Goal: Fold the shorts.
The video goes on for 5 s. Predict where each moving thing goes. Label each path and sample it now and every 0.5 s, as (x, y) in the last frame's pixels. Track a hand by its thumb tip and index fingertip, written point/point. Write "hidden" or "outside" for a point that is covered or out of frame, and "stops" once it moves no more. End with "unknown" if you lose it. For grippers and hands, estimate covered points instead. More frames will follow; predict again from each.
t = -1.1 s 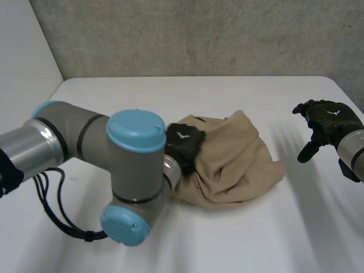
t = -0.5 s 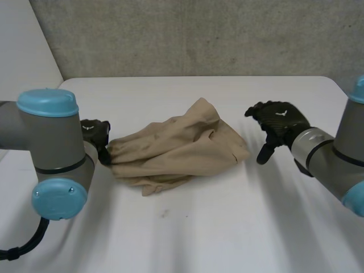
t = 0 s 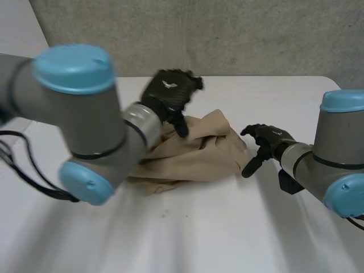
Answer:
tan shorts: (182, 152) (191, 107) (200, 61) (202, 82) (200, 149) (199, 162) (197, 161) (190, 159) (192, 57) (187, 111) (185, 161)
left robot hand: (184, 135)/(201, 88) (166, 85)/(177, 53) (147, 35)/(153, 19) (136, 57)/(141, 36) (132, 127)/(138, 86) (135, 149)/(147, 114) (135, 153)/(144, 135) (129, 150)/(134, 138) outside (110, 160)/(115, 149) (114, 206)/(124, 179)
right robot hand: (245, 175)/(241, 134) (248, 104)/(241, 79) (252, 33)/(242, 23) (248, 56)/(237, 38) (240, 141)/(228, 99) (250, 192)/(245, 146) (233, 208)/(228, 167) (219, 190)/(216, 171) outside (245, 159)/(234, 144) (261, 196)/(246, 171)

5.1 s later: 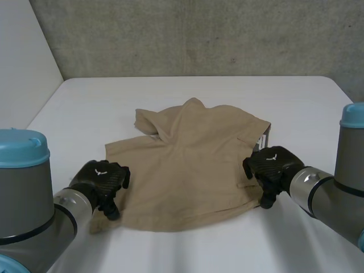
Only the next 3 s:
tan shorts: (185, 169) (185, 170) (185, 170) (185, 169) (186, 171) (193, 175) (196, 111)
left robot hand: (115, 217)/(126, 187) (110, 226)/(125, 194) (102, 227)/(114, 196) (100, 237)/(117, 206) (93, 235)/(106, 215) (86, 227)/(102, 205) (104, 80)/(111, 64)
right robot hand: (264, 205)/(250, 177) (264, 220)/(246, 186) (264, 226)/(246, 194) (262, 208)/(257, 196) (273, 209)/(263, 196) (294, 206)/(279, 191) (297, 72)/(288, 56)

